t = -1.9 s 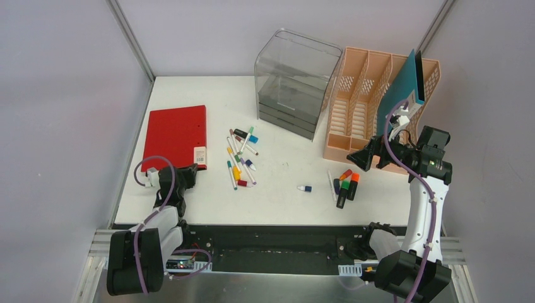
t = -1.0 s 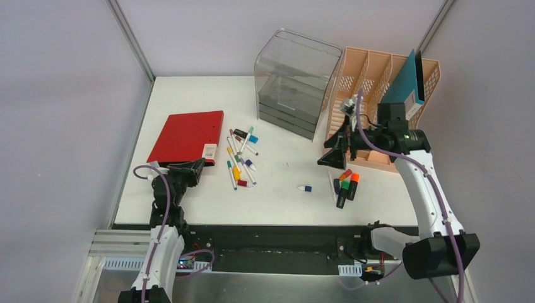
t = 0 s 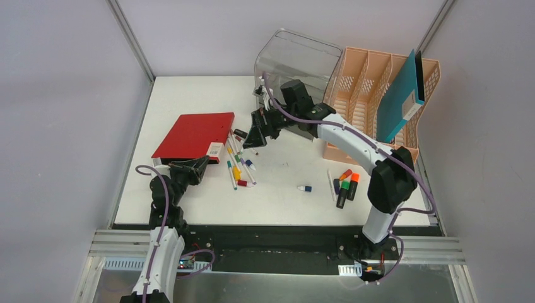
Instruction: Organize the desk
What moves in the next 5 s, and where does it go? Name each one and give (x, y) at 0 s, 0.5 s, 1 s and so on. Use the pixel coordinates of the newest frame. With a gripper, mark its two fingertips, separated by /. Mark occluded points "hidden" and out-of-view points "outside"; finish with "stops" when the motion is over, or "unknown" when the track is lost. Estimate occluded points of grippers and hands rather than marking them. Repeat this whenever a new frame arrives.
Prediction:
red binder: (193, 138) (197, 137) (199, 138) (200, 137) (198, 130) (197, 123) (199, 125) (170, 156) (161, 157) stops
robot's left gripper: (207, 155)/(207, 155) (208, 154)/(208, 154) (210, 155)/(210, 155) (212, 156)/(212, 156) (212, 153)/(212, 153) (214, 153)/(214, 153) (218, 157)/(218, 157) (221, 162)/(221, 162) (213, 163)/(217, 160) (197, 185)/(204, 173) (191, 188)/(195, 173)
robot's right gripper: (244, 146)/(253, 138) (224, 147)/(241, 148) (214, 149)/(233, 154) (210, 146)/(229, 152) (211, 139)/(223, 141) (212, 133)/(222, 134) (213, 134)/(221, 134) (212, 143)/(213, 143) (222, 149)/(228, 145) (275, 159)/(278, 137) (284, 159)/(286, 139)

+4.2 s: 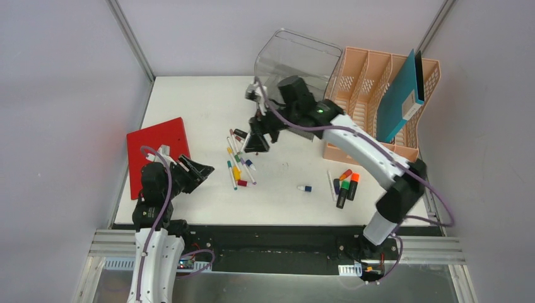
robot's left gripper: (206, 174)/(212, 167) (196, 191)/(201, 178) (188, 186)/(192, 170) (188, 182)/(190, 173) (187, 179)/(188, 168) (189, 183)/(190, 170) (185, 188)/(187, 176) (184, 188)/(186, 179) (185, 184)/(187, 176) (188, 180)/(189, 173) (187, 176)/(188, 174)
robot's right gripper: (245, 150)/(250, 137) (283, 158)/(287, 139) stops

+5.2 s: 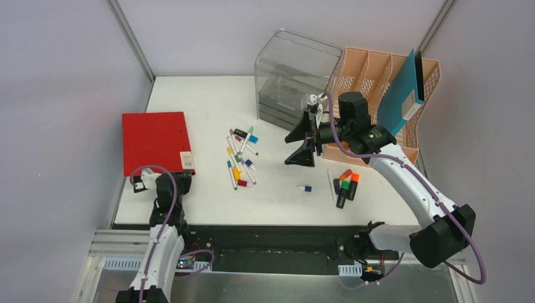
red binder: (156, 144) (168, 145) (185, 143) (189, 142) (189, 143) (189, 145) (186, 142) (188, 135) (195, 141) (194, 146) (194, 148)
robot's left gripper: (188, 170)/(188, 170) (198, 165)/(198, 165) (208, 163)/(208, 163) (208, 159)/(208, 159) (210, 161)/(210, 161) (212, 163)/(212, 162) (211, 161)/(211, 161) (212, 161)/(212, 161) (219, 170)/(219, 169) (212, 171)/(216, 167) (188, 176)/(206, 171)
robot's right gripper: (285, 161)/(285, 141) (272, 164)/(273, 148) (232, 155)/(244, 150) (216, 146)/(233, 151) (207, 149)/(226, 157) (204, 149)/(218, 156) (205, 145)/(214, 150) (206, 138)/(213, 142) (209, 144)/(209, 144) stops

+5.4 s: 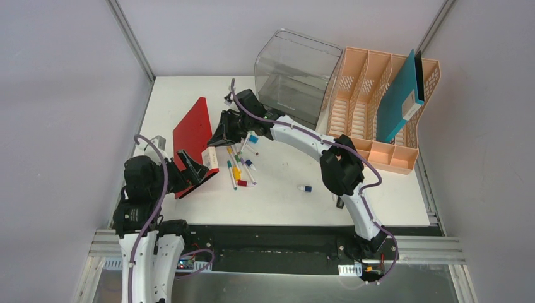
red binder: (194, 148) (193, 148) (192, 149) (191, 148) (194, 145) (202, 146) (205, 148) (208, 143) (256, 103) (366, 63) (386, 71)
robot's left gripper: (189, 175)/(208, 167) (198, 174)/(220, 171) (197, 167)/(223, 169) (198, 162)/(216, 162) (204, 161)/(208, 161) (209, 165)/(213, 165) (219, 171)/(224, 172) (201, 167)/(225, 174) (209, 155)/(231, 171) (235, 137)/(258, 154) (227, 136)/(248, 149)
robot's right gripper: (210, 145)/(211, 145) (209, 144)/(210, 144) (209, 144)/(209, 144) (209, 144)/(209, 145) (206, 143)/(207, 143) (204, 146)/(213, 148) (209, 150)/(213, 151) (216, 150)/(218, 149) (281, 113)/(282, 111) (376, 91)/(379, 89) (422, 99)/(425, 98)

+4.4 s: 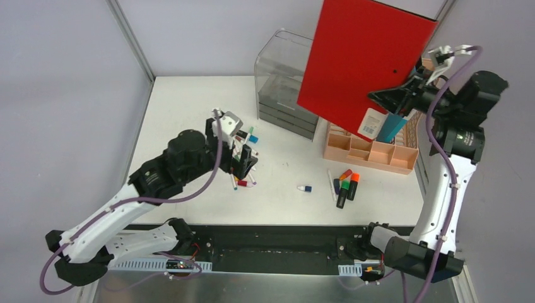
red binder: (364, 62) (383, 70) (403, 78) (420, 87) (401, 88) (383, 93) (379, 96) (378, 97) (378, 97) (386, 86) (389, 83)
robot's left gripper: (234, 140)/(257, 157) (227, 136)/(249, 148) stops
robot's right gripper: (368, 93)/(370, 91) (415, 99)/(418, 97) (438, 98)/(442, 97) (414, 108)/(419, 109) (395, 106)/(400, 106) (378, 109)/(384, 109) (374, 97)/(397, 96) (376, 87)/(394, 84) (386, 87)/(391, 86) (395, 85)/(400, 85) (395, 85)/(400, 85)

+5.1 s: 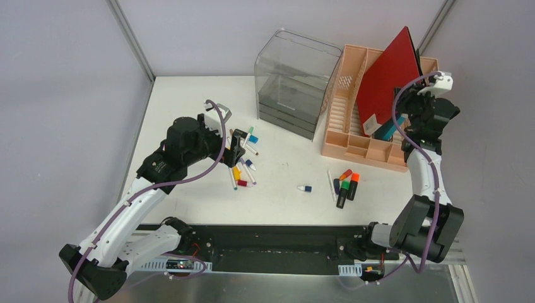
red binder: (388, 84) (383, 87) (373, 94) stops
robot's left gripper: (223, 136)/(245, 149) (223, 136)/(245, 150) (224, 137)/(246, 150) (225, 137)/(246, 150) (238, 148)/(257, 155) (256, 147)/(270, 143) (268, 133)/(278, 127) (284, 115)/(288, 111) (286, 107)/(288, 104) (287, 106)/(287, 105) (281, 106)/(281, 106)
robot's right gripper: (396, 87)/(400, 87) (389, 92)/(394, 92) (377, 102)/(392, 100) (375, 105)/(403, 97) (348, 141)/(365, 131) (346, 142)/(362, 133) (345, 143)/(361, 134) (342, 145)/(358, 135) stops

